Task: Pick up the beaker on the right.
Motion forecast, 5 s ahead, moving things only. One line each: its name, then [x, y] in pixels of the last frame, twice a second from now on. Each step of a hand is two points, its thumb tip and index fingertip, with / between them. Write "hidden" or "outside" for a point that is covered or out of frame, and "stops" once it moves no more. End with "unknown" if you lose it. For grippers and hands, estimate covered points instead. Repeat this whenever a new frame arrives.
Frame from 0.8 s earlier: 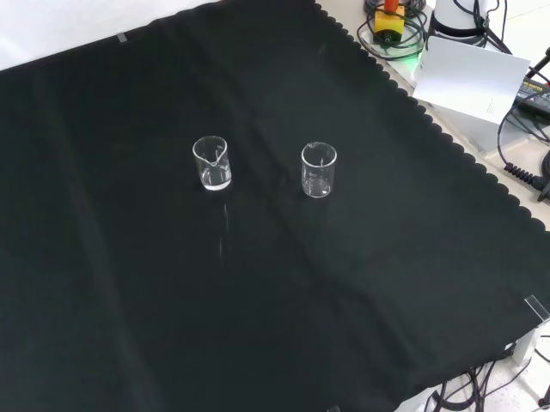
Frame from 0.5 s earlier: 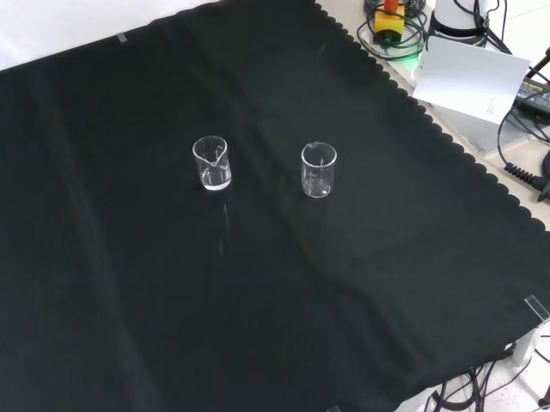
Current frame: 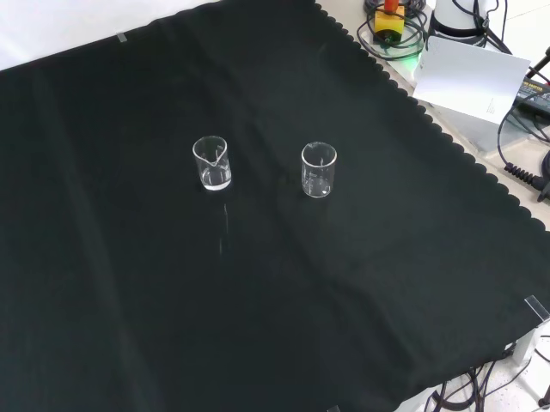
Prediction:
white and black robot hand: outside outside outside outside [220, 49]/[159, 37] [219, 84]/[156, 76] [223, 104]/[160, 102] [231, 118]/[168, 122] [236, 126]/[175, 133] [236, 137]/[176, 145] [237, 146]/[178, 155]

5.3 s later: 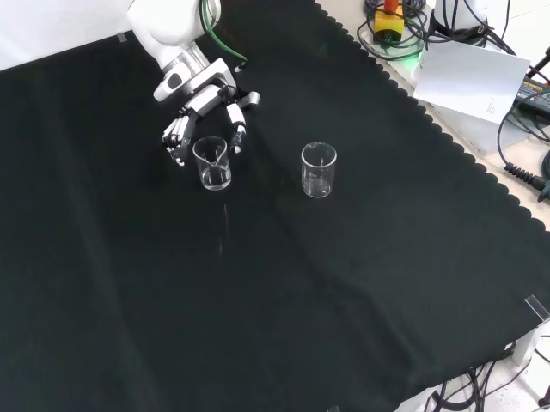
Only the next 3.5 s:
clear glass beaker: [212, 163] [212, 163] [212, 163] [212, 163] [212, 163] [213, 163] [219, 160] [210, 139]
white and black robot hand: [237, 151]/[179, 161] [238, 154]/[181, 164] [238, 157]/[182, 167] [239, 160]/[184, 170] [238, 161]/[185, 171] [238, 162]/[190, 172] [243, 160]/[198, 167] [236, 141]/[188, 144]

